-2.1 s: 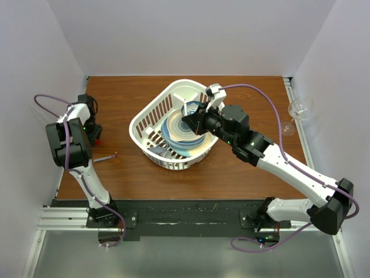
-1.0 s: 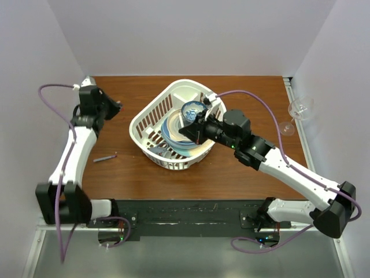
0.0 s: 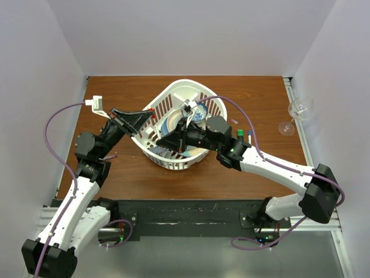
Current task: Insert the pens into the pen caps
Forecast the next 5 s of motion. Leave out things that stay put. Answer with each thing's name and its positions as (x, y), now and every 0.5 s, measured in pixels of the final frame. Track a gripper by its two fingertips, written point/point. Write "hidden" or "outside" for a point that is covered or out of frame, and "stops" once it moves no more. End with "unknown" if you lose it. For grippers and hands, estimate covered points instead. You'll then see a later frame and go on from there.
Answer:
white pen with red tip: (158, 134) (157, 130) (156, 128) (155, 128) (155, 128) (155, 128) (154, 127) (154, 127) (155, 129) stops
robot's left gripper: (152, 111)/(152, 111) (152, 112)/(152, 112) (151, 113)/(151, 113) (148, 108)/(148, 108) (148, 109)/(149, 109) (149, 110)/(149, 110) (149, 110)/(149, 110) (150, 112)/(150, 112) (149, 114)/(150, 114) (153, 119)/(153, 119) (153, 121)/(153, 121)

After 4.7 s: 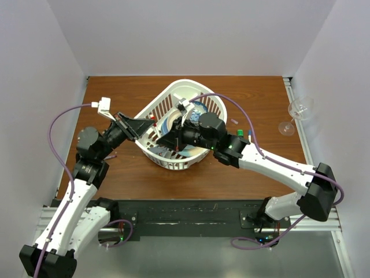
red pen cap: (153, 120) (148, 119) (145, 119) (143, 114) (156, 91) (175, 87) (230, 96) hidden hidden hidden hidden
white pen with red tip: (157, 132) (153, 130) (150, 127) (148, 124) (157, 102) (173, 97) (227, 107) (234, 137) (232, 144) stops
robot's left gripper: (153, 120)/(154, 120) (151, 121)/(151, 121) (147, 120)/(147, 120) (145, 117)/(145, 117) (163, 130)/(163, 130) (172, 124)/(174, 125) (145, 121)/(162, 121) (117, 135)/(137, 128) (115, 151)/(132, 138) (103, 159)/(112, 142) (90, 157)/(99, 143)
robot's right gripper: (159, 140)/(159, 139) (156, 138)/(156, 137) (154, 133)/(154, 132) (150, 128)/(150, 128) (153, 114)/(153, 114) (163, 101)/(164, 101) (234, 108)/(234, 108) (233, 149)/(233, 149) (229, 150)/(231, 151) (231, 141)/(236, 141) (234, 127)/(240, 127)

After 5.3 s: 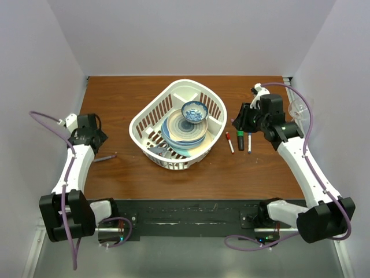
purple pen: (105, 158) (105, 158) hidden hidden hidden (106, 159) (106, 156) (101, 134) (108, 113) (129, 105) (138, 104)
robot's left gripper: (86, 151)/(98, 140) (89, 137)/(105, 139) (94, 147)/(108, 151) (96, 152)/(110, 156) (99, 153)/(112, 156) (106, 154)/(108, 155) (107, 151)/(108, 152) (99, 141)/(100, 141) (103, 101)/(105, 101) (133, 100)/(134, 101) (135, 96)/(136, 97)
robot's right gripper: (233, 123)/(239, 123) (231, 124)/(237, 124) (231, 124)/(236, 125) (231, 124)/(237, 124) (232, 124)/(238, 125) (232, 124)/(238, 125) (234, 122)/(240, 122) (231, 117)/(238, 117) (184, 120)/(191, 116) (162, 104)/(168, 100) (143, 119)/(148, 114)

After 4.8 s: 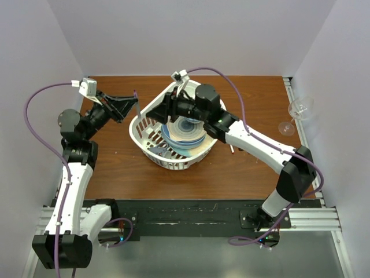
purple pen: (138, 104) (138, 103) (138, 102) (138, 101) (140, 104) (138, 105) (134, 112) (129, 116) (125, 116) (126, 117) (127, 117)
robot's left gripper: (135, 98)/(136, 98) (136, 97)/(137, 97) (136, 96)/(137, 96) (138, 100)/(141, 102) (143, 104)/(143, 104) (141, 97)/(141, 97) (136, 113)/(136, 113) (127, 115)/(127, 115) (126, 115)/(127, 115) (128, 117)/(129, 117) (129, 118)/(129, 118)
robot's right gripper: (146, 114)/(152, 109) (139, 117)/(142, 114) (138, 116)/(138, 115) (138, 115)/(138, 114) (139, 117)/(140, 117) (172, 125)/(179, 121) (235, 96)/(244, 95) (237, 107)/(245, 109) (237, 106)/(242, 112) (235, 114)/(238, 119) (235, 115)/(238, 121)

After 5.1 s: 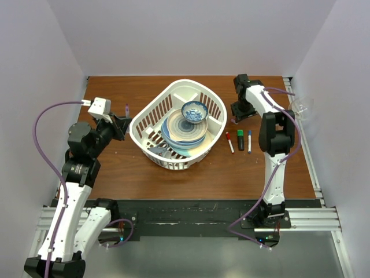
purple pen: (127, 118) (129, 118) (128, 116) (128, 113) (126, 111) (125, 109) (128, 110) (147, 119) (166, 127) (174, 133) (174, 134)
translucent purple pen cap: (234, 122) (234, 122) (231, 123) (231, 121) (232, 118) (232, 118) (232, 117) (232, 108) (232, 100) (201, 103) (179, 110)
robot's left gripper: (129, 118)/(130, 118) (131, 117)/(131, 118) (130, 116)/(130, 116) (130, 113)/(131, 113) (128, 110)/(128, 110) (128, 109)/(128, 109) (126, 108)/(127, 108) (133, 109)/(134, 109) (161, 122)/(161, 122) (178, 137)/(178, 137) (178, 135)/(178, 135)
robot's right gripper: (235, 115)/(238, 122) (235, 119)/(237, 125) (235, 122)/(236, 126) (236, 121)/(237, 122) (233, 114)/(238, 117) (233, 114)/(237, 118) (231, 118)/(234, 121) (233, 120)/(234, 120) (237, 106)/(238, 106) (203, 101)/(203, 101) (183, 106)/(183, 106)

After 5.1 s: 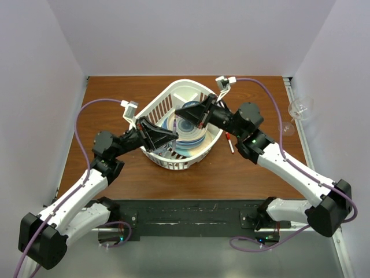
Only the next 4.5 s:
purple pen: (174, 134) (174, 135) (173, 136) (174, 138) (174, 138) (173, 136) (171, 142) (175, 145) (178, 149) (179, 150)
translucent purple pen cap: (176, 111) (173, 113) (174, 112) (175, 120) (175, 124) (174, 123) (172, 128) (177, 132) (182, 137) (183, 138)
robot's left gripper: (177, 135)/(178, 135) (177, 135)/(177, 136) (176, 137)/(177, 137) (177, 137)/(177, 137) (178, 139)/(178, 139) (176, 136)/(176, 136) (174, 141)/(174, 142) (178, 144)/(178, 144) (181, 147)/(181, 148) (182, 148)/(182, 148)
robot's right gripper: (177, 110)/(177, 110) (173, 112)/(173, 112) (174, 111)/(174, 111) (173, 118)/(173, 118) (174, 127)/(174, 127) (174, 132)/(183, 128) (168, 115)/(178, 110) (173, 122)/(173, 122) (178, 129)/(178, 129) (176, 131)/(176, 131)

